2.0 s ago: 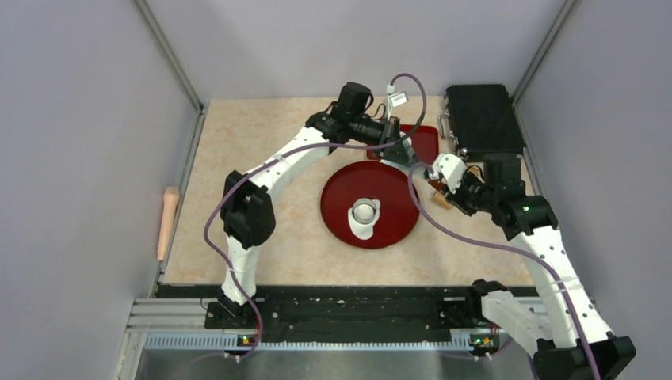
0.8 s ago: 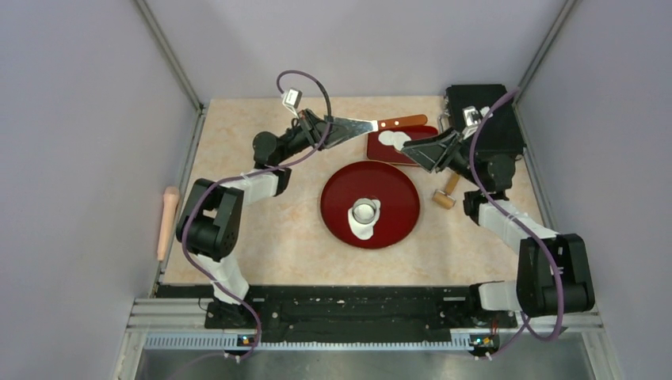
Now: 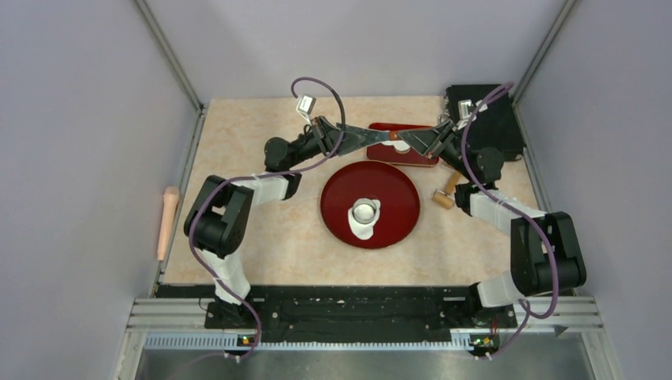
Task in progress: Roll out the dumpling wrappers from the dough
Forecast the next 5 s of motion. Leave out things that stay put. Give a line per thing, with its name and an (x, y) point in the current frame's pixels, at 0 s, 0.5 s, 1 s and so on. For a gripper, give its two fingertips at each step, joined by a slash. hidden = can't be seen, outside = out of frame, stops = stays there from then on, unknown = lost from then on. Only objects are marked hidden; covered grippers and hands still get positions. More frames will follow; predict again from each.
metal scraper with wooden handle: (386, 136) (396, 158) (406, 180) (408, 197) (399, 202) (396, 199) (393, 198) (391, 199) (388, 199) (379, 198) (373, 197)
robot's left gripper: (365, 138)/(365, 138) (346, 122)/(345, 118) (299, 131)/(319, 132) (301, 182)/(320, 187) (304, 184)/(321, 189) (306, 176)/(322, 179) (311, 184)/(326, 188) (312, 185)/(327, 189) (313, 186)/(327, 189) (322, 190)/(324, 191) (324, 190)/(324, 190)
robot's right gripper: (398, 131)/(398, 131) (399, 123)/(401, 122) (419, 152)/(422, 149) (400, 200)/(401, 197) (392, 205)/(392, 202) (388, 197)/(388, 194) (384, 200)/(385, 197) (383, 200)/(384, 196) (380, 201)/(381, 197) stops

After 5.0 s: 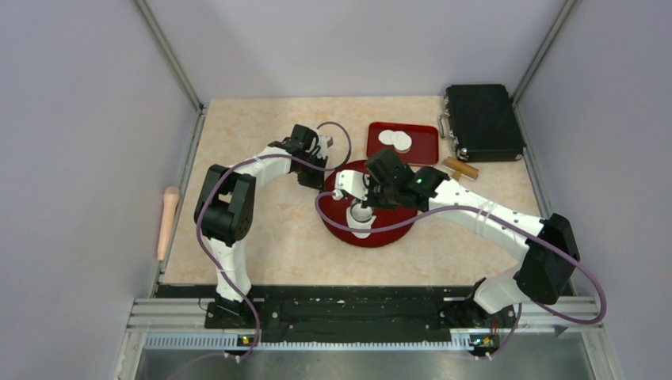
metal scraper with wooden handle: (373, 197) (369, 191) (365, 187) (358, 176) (396, 177) (409, 181) (405, 187) (410, 191) (412, 188) (403, 185) (396, 181)
robot's left gripper: (324, 190)/(324, 190) (324, 190)/(324, 190) (324, 190)/(324, 190) (325, 191)/(325, 191) (326, 192)/(326, 192) (329, 193)/(329, 193) (319, 164)/(340, 167) (344, 152)/(358, 166) (348, 169)/(349, 170) (323, 193)/(323, 193) (316, 192)/(316, 192)
robot's right gripper: (377, 199)/(378, 195) (366, 192)/(367, 188) (356, 183)/(357, 179) (343, 177)/(344, 174) (370, 164)/(371, 160) (396, 174)/(398, 171) (396, 175)/(398, 173) (407, 177)/(409, 174) (407, 176)/(409, 174) (400, 177)/(401, 175) (390, 165)/(392, 163)

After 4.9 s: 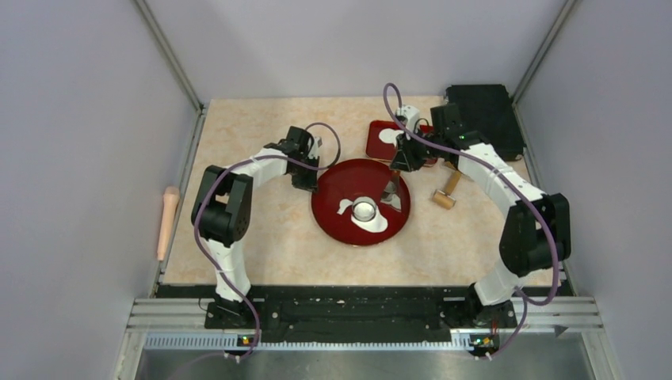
metal scraper with wooden handle: (396, 181) (395, 182) (393, 184) (391, 186) (391, 186) (394, 185) (394, 183) (389, 188) (381, 193) (376, 192) (384, 189)
robot's right gripper: (391, 166)/(393, 164) (387, 164)/(389, 163) (385, 176)/(386, 174) (381, 179)/(383, 177) (383, 181)/(384, 179) (388, 170)/(389, 168) (383, 176)/(384, 174) (379, 183)/(379, 181) (372, 188)/(373, 186) (361, 186)/(362, 184) (376, 187)/(377, 185)

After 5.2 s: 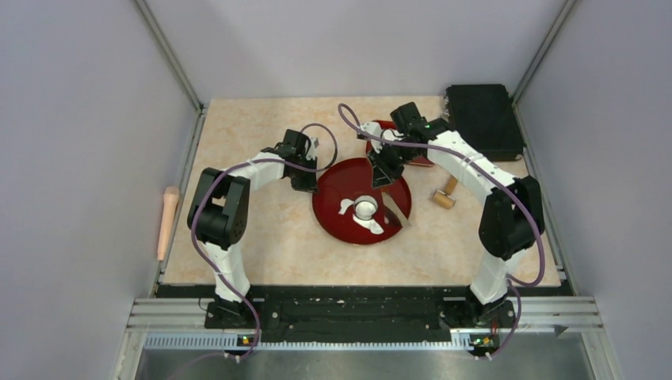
metal scraper with wooden handle: (386, 191) (374, 188) (358, 195) (335, 187) (338, 185) (334, 186) (331, 187) (327, 189) (328, 183) (330, 177) (331, 176)
white dough trimming: (362, 216) (357, 215) (353, 219) (350, 219) (349, 219) (345, 215) (341, 211) (337, 207) (335, 205) stops
robot's right gripper: (373, 186)/(374, 184) (361, 179)/(362, 177) (346, 187)/(347, 185) (320, 180)/(322, 177) (329, 195)/(329, 192) (334, 215)/(333, 212) (320, 209)/(320, 206) (311, 193)/(311, 190) (307, 183)/(308, 180) (305, 179)/(306, 176) (314, 161)/(317, 158)

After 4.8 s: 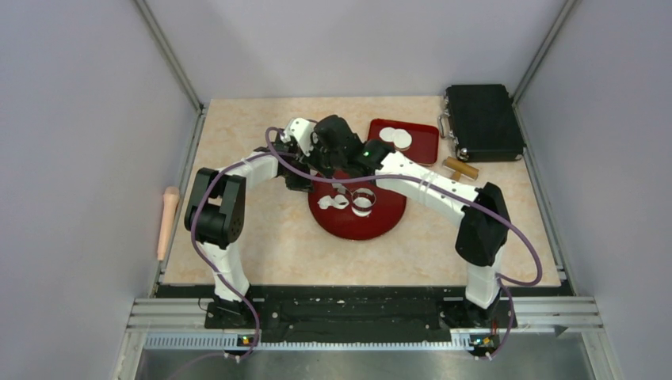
metal scraper with wooden handle: (331, 174) (330, 179) (326, 184) (323, 189) (320, 184) (356, 168) (417, 174) (457, 189) stops
metal ring cutter: (362, 200) (362, 201) (360, 202) (359, 203) (360, 202) (360, 202) (360, 202) (360, 202) (359, 200) (355, 190) (349, 181)
robot's left gripper: (313, 191)/(313, 191) (312, 192)/(312, 192) (311, 192)/(311, 192) (310, 193)/(310, 193) (310, 193)/(310, 193) (308, 194)/(310, 193) (319, 171)/(330, 172) (349, 188)/(356, 191) (349, 191)/(355, 193) (352, 193)/(352, 193) (342, 177)/(342, 177)
robot's right gripper: (311, 165)/(313, 162) (315, 160)/(318, 157) (316, 165)/(319, 163) (310, 171)/(313, 168) (301, 173)/(304, 171) (334, 143)/(337, 141) (426, 143)/(430, 141) (452, 172)/(455, 170) stops

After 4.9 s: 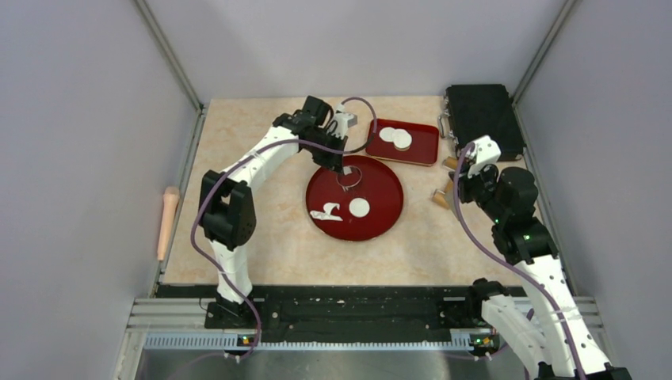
metal scraper with wooden handle: (457, 191) (457, 192) (457, 192) (457, 192) (457, 192) (448, 194) (426, 180) (402, 156) (390, 151) (386, 156) (383, 161)
metal ring cutter: (350, 177) (344, 196) (340, 201) (338, 197) (334, 198) (328, 203) (325, 204) stops
robot's left gripper: (343, 173)/(343, 173) (340, 190)/(340, 190) (334, 196)/(334, 196) (329, 178)/(329, 178) (331, 193)/(331, 193) (327, 198)/(327, 198) (321, 198)/(321, 198) (307, 179)/(315, 188) (293, 164)/(305, 172) (292, 172)/(305, 180) (294, 174)/(306, 181)
robot's right gripper: (453, 171)/(456, 169) (454, 171)/(458, 169) (454, 171)/(458, 169) (454, 171)/(458, 169) (454, 171)/(457, 169) (450, 172)/(453, 171) (421, 157)/(424, 156) (401, 137)/(403, 137) (387, 136)/(388, 136) (381, 145)/(382, 145) (377, 150)/(378, 150)

